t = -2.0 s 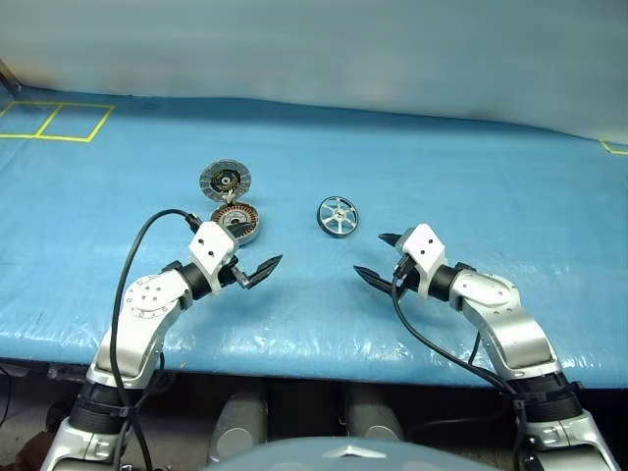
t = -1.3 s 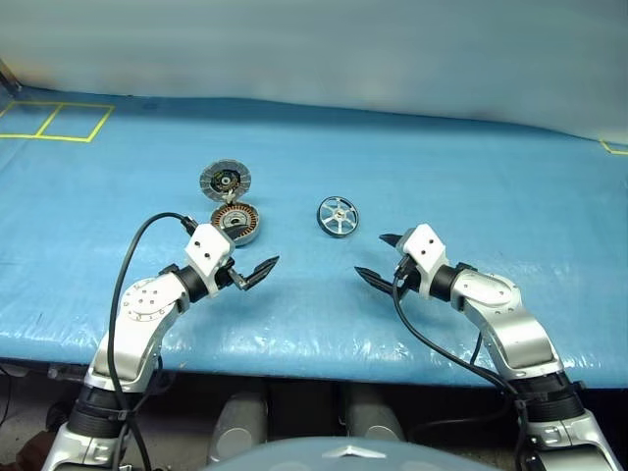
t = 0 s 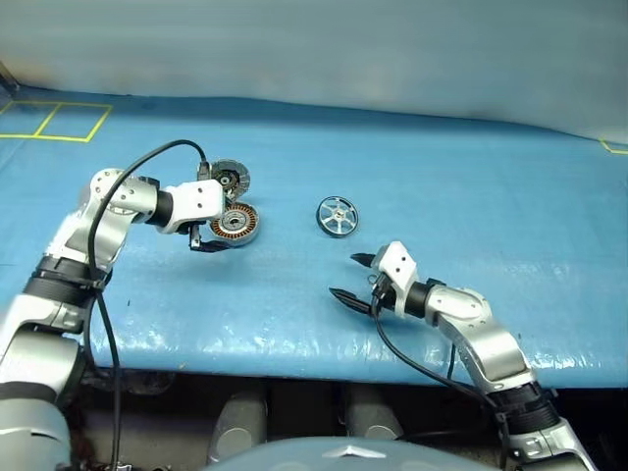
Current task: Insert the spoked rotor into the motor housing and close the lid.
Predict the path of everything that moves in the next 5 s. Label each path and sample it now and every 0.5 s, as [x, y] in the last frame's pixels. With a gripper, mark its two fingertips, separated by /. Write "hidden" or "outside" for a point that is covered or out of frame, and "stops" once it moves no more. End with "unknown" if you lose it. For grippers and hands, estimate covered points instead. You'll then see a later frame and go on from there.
motor housing with copper coils: [235, 224] [233, 225] [233, 225] [232, 225] [231, 228] [243, 231] [261, 238] [261, 230] stops
round grey motor lid: [226, 181] [222, 182] [222, 182] [222, 182] [221, 184] [234, 186] [261, 196] [262, 187] [260, 186] [263, 193] [267, 189]
left gripper: [226, 206]/[233, 246] [224, 213]/[222, 252] [228, 218]/[222, 258] [234, 220]/[222, 259] [238, 222]/[222, 256] [248, 231]/[238, 252] [267, 240]/[257, 262] [264, 226]/[255, 246] [259, 223]/[248, 242] stops
right gripper: [349, 256]/[329, 288] [352, 261]/[328, 291] [352, 258]/[327, 288] [352, 260]/[326, 289] [355, 257]/[329, 286] [358, 257]/[333, 287] [362, 262]/[336, 292] stops

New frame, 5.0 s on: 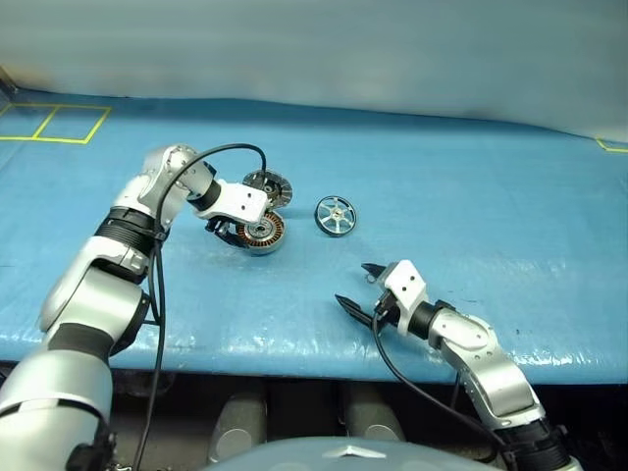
motor housing with copper coils: [261, 232] [260, 232] [260, 233] [260, 233] [258, 234] [265, 239] [275, 247] [281, 255] stops
round grey motor lid: [267, 189] [266, 189] [266, 189] [266, 189] [262, 190] [269, 197] [281, 202] [290, 211] [300, 217] stops
left gripper: [256, 225]/[248, 247] [258, 220]/[245, 254] [263, 221]/[245, 259] [269, 223]/[249, 258] [261, 233]/[250, 254] [268, 239]/[256, 260] [276, 248]/[263, 268] [281, 254]/[268, 275] [283, 248]/[266, 277] [275, 235]/[262, 270] [271, 235]/[271, 271]

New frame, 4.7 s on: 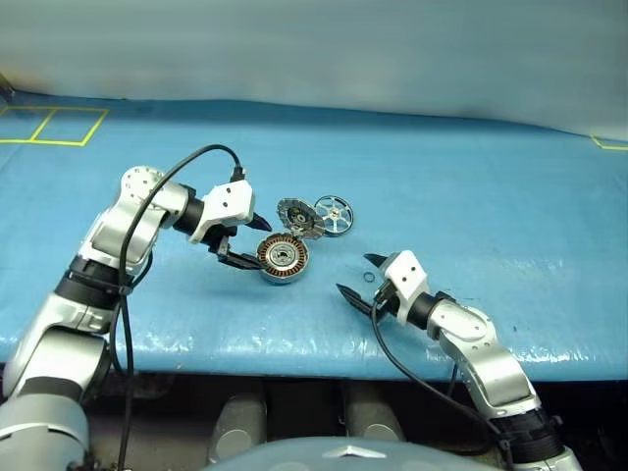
small ring washer: [370, 278] [370, 278] [370, 278] [370, 278] [360, 272] [325, 258] [292, 251] [284, 252] stops
left gripper: [272, 231]/[265, 268] [271, 238]/[275, 273] [270, 245]/[286, 278] [266, 247]/[285, 278] [261, 247]/[282, 278] [254, 248]/[276, 277] [246, 252]/[269, 278] [245, 253]/[268, 281] stops
right gripper: [363, 255]/[336, 284] [371, 260]/[344, 285] [380, 265]/[353, 286] [374, 271]/[361, 281] [361, 267]/[354, 274] [326, 253]/[319, 264] [293, 245]/[287, 256] [285, 247]/[279, 255] stops

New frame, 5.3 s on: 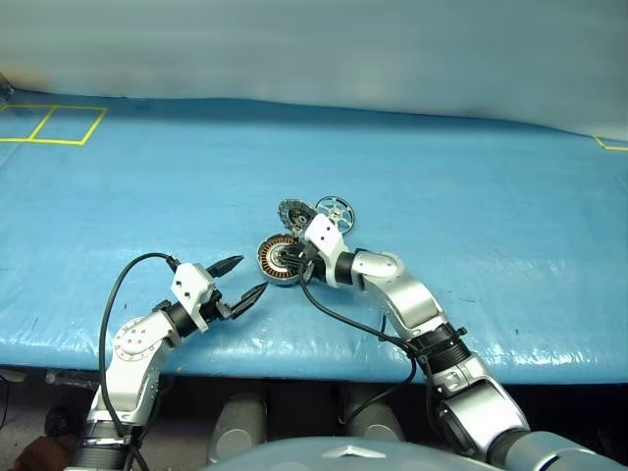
right gripper: [282, 250]/[276, 258] [285, 249]/[280, 257] [284, 247]/[275, 261] [287, 239]/[271, 267] [284, 238]/[265, 271] [305, 248]/[286, 279] [350, 247]/[331, 272] [364, 215]/[348, 225] [343, 216]/[332, 225] [336, 220]/[328, 228] [331, 216]/[325, 223]

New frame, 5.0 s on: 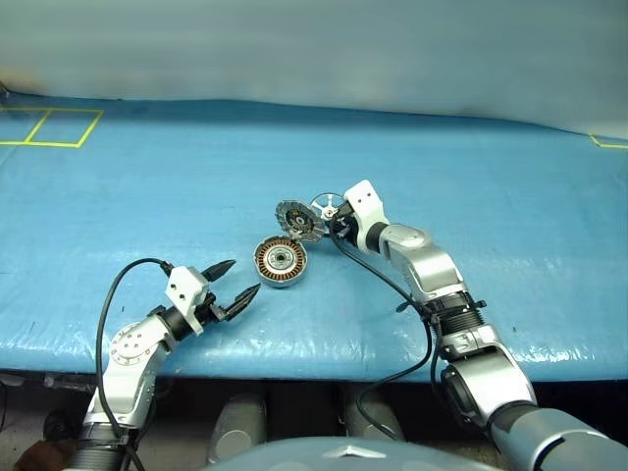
spoked rotor: [329, 212] [361, 213] [360, 212] [360, 213] [359, 214] [358, 214] [357, 213] [375, 210] [357, 247] [311, 255] [293, 253]
right gripper: [331, 216]/[325, 223] [370, 213]/[365, 219] [368, 208]/[363, 215] [366, 211]/[360, 218] [363, 214]/[357, 221] [361, 214]/[355, 221] [357, 212]/[352, 218] [374, 213]/[369, 218] [359, 249]/[354, 258] [316, 256]/[311, 266] [299, 253]/[294, 264]

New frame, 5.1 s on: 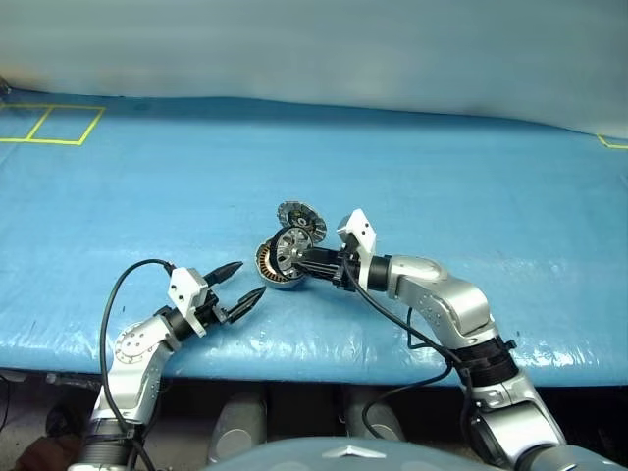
spoked rotor: [291, 252] [289, 251] [287, 251] [286, 253] [282, 257] stops
right gripper: [297, 252]/[292, 263] [293, 251]/[289, 261] [292, 250]/[287, 261] [294, 250]/[287, 265] [302, 243]/[281, 275] [289, 236]/[269, 267] [293, 239]/[272, 263] [285, 247]/[278, 256] [284, 247]/[277, 255] [287, 249]/[280, 257] [289, 250]/[285, 255]

